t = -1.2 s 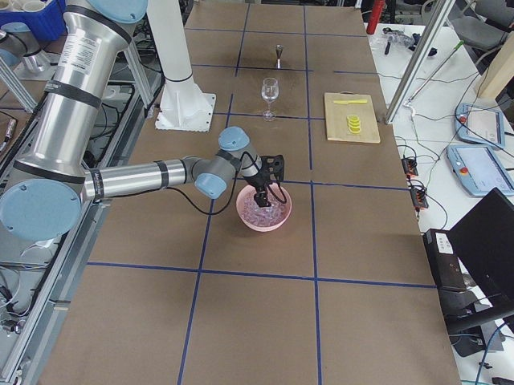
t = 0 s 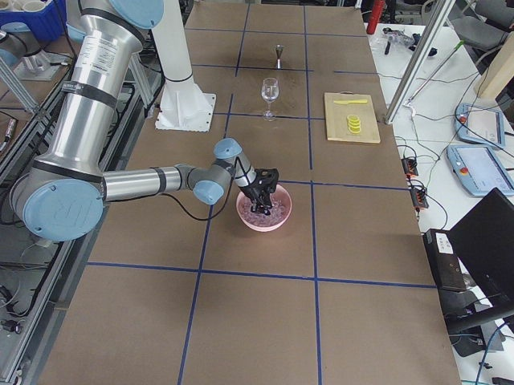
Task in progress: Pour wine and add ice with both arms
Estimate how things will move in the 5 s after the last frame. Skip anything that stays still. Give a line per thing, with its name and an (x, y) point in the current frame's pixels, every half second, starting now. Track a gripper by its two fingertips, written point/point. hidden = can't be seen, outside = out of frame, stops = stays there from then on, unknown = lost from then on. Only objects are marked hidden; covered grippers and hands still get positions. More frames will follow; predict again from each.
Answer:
clear ice cube: (264, 213) (272, 187) (280, 160) (285, 130) (282, 108) (279, 86) (276, 76) (274, 79) (271, 82) (270, 89) (270, 96)
robot's left gripper: outside/(289, 2) outside/(289, 2) outside/(287, 2) outside/(279, 2) stops
robot's right gripper: (270, 208)/(269, 214) (271, 185)/(271, 190) (281, 154)/(281, 160) (288, 123)/(288, 128) (280, 88)/(280, 93) (279, 74)/(279, 78) (277, 75)/(277, 79) (273, 79)/(273, 83) (271, 79)/(271, 84) (273, 72)/(273, 85) (299, 90)/(302, 103)

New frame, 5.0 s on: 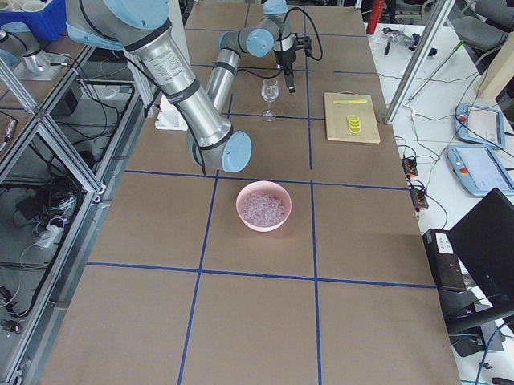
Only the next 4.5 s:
robot's right gripper: (296, 87)/(299, 101) (310, 134)/(320, 150) (286, 199)/(295, 222) (258, 240)/(260, 267) stops

